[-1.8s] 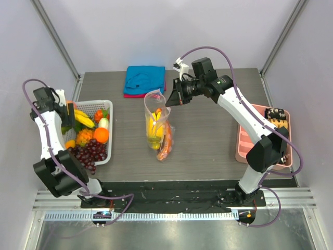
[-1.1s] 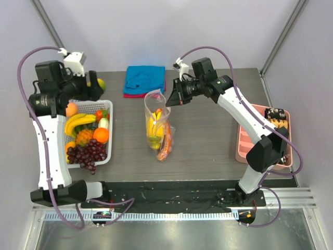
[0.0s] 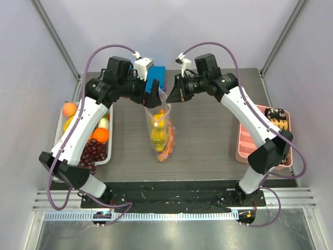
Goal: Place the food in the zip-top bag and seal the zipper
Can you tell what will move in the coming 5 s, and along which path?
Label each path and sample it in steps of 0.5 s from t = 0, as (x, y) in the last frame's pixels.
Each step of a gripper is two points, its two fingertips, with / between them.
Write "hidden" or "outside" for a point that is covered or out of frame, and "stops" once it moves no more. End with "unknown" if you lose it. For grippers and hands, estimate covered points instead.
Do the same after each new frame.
green-yellow mango: (159, 121) (161, 126) (159, 127) (162, 129) (164, 130) (164, 130) (164, 130) (163, 130) (163, 131) stops
round orange: (101, 135) (101, 135) (101, 135) (101, 135) (101, 135) (101, 135) (98, 122) (121, 97) (150, 94) (158, 113) (161, 115)
orange carrot: (168, 137) (168, 136) (162, 132) (166, 135) (169, 136) (169, 136) (169, 136) (169, 137) stops
left gripper: (156, 107)/(158, 89) (151, 108)/(153, 91) (145, 113)/(147, 104) (121, 127)/(126, 118) (97, 131)/(107, 134) (96, 131)/(107, 135) (91, 121)/(104, 124) (117, 103)/(122, 93) (148, 98)/(147, 78) (157, 105)/(159, 86) (111, 120)/(114, 101)

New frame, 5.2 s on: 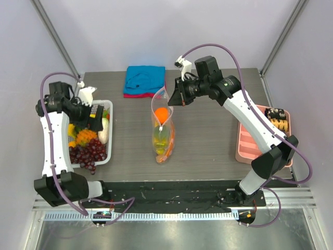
bunch of dark red grapes: (94, 151) (94, 151) (95, 151) (96, 151) (95, 150) (100, 141) (122, 111) (144, 82) (157, 94) (159, 110) (158, 122)
left gripper: (94, 131)/(101, 119) (89, 144)/(97, 141) (87, 149)/(95, 152) (88, 144)/(96, 147) (92, 147)/(100, 150) (99, 137)/(102, 137) (118, 109)/(120, 107) (137, 80)/(137, 77) (152, 92)/(153, 89) (155, 106)/(156, 100) (153, 114)/(155, 104)

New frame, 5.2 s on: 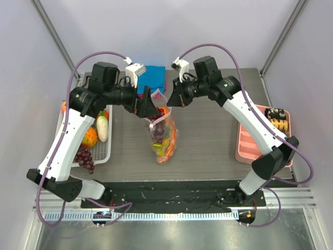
clear zip-top bag: (161, 127) (164, 127) (162, 129) (156, 144) (155, 147) stops
green-yellow mango: (163, 133) (165, 133) (164, 135) (155, 149) (155, 152) (155, 153) stops
round orange: (162, 114) (163, 114) (160, 116) (143, 140) (139, 144) (138, 148) stops
bunch of dark red grapes: (158, 126) (156, 124) (157, 129) (159, 141) (158, 142) (157, 143) (157, 143) (157, 143) (157, 143) (156, 145) (156, 146)
yellow banana bunch: (162, 140) (165, 140) (164, 142) (157, 157) (158, 159) (160, 159) stops
orange carrot: (171, 140) (174, 140) (173, 141) (166, 157) stops
left gripper: (153, 117)/(155, 105) (139, 133)/(140, 121) (152, 130)/(152, 125) (153, 132)/(153, 129) (154, 133)/(155, 130) (153, 135)/(154, 132) (153, 135)/(154, 132) (154, 135)/(155, 132) (154, 135)/(155, 131) (154, 137)/(152, 129) (159, 134)/(154, 125)
right gripper: (167, 104)/(168, 106) (167, 105)/(167, 106) (165, 106)/(166, 108) (153, 107)/(164, 114) (172, 120)/(188, 127) (171, 131)/(185, 138) (166, 129)/(169, 132) (167, 130)/(184, 139) (160, 130)/(173, 135) (162, 129)/(163, 131) (163, 131)/(164, 133)

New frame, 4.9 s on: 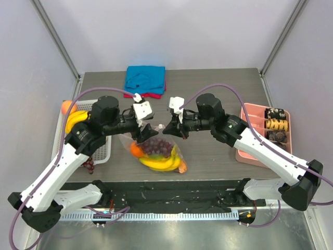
clear zip-top bag: (155, 148) (155, 149) (155, 148) (159, 142) (165, 140) (167, 140) (170, 142) (172, 144) (166, 131) (157, 112) (163, 125)
green-yellow mango: (156, 155) (156, 155) (157, 154) (163, 148) (170, 146) (172, 146) (173, 148) (173, 150) (166, 136) (155, 115) (166, 127)
round orange: (138, 149) (138, 149) (139, 149) (143, 145) (151, 144) (152, 144) (154, 145) (155, 145) (150, 129) (143, 103) (148, 128)
bunch of dark red grapes: (156, 146) (156, 147) (155, 145) (159, 140) (166, 137) (168, 138) (169, 140) (169, 141) (165, 129) (159, 109) (166, 129)
yellow banana bunch: (161, 161) (161, 161) (162, 160) (168, 153) (176, 149) (178, 150) (179, 153) (179, 156) (170, 142) (156, 122) (170, 123)
orange carrot: (168, 159) (168, 159) (169, 158) (174, 149) (181, 145) (183, 146) (185, 150) (186, 153) (175, 139) (159, 121) (168, 117)
left gripper: (158, 134)/(152, 126) (161, 133)/(159, 124) (156, 129)/(155, 125) (143, 129)/(143, 127) (130, 136)/(129, 133) (123, 141)/(125, 132) (131, 140)/(138, 132) (138, 140)/(150, 132) (143, 124)/(152, 118) (151, 100)/(154, 97) (156, 130)/(160, 128)
right gripper: (163, 131)/(164, 133) (163, 132)/(164, 134) (162, 129)/(163, 131) (166, 126)/(167, 128) (173, 122)/(174, 124) (176, 121)/(177, 123) (175, 123)/(176, 125) (175, 125)/(176, 127) (175, 122)/(181, 130) (176, 118)/(189, 134) (182, 112)/(193, 130)

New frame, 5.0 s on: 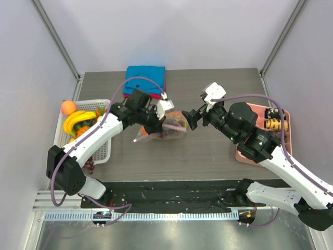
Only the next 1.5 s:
clear zip-top bag: (163, 126) (168, 135) (167, 138) (166, 138)
green-yellow mango: (166, 128) (169, 133) stops
round orange: (148, 130) (152, 141) (153, 140) (153, 138)
bunch of dark red grapes: (166, 131) (171, 143) (170, 147) (170, 147)
left gripper: (157, 132)/(160, 130) (164, 150)/(168, 148) (155, 142)/(165, 136) (135, 130)/(137, 113)
right gripper: (182, 111)/(193, 130) (191, 110)/(198, 127) (194, 115)/(202, 129) (209, 117)/(216, 131)

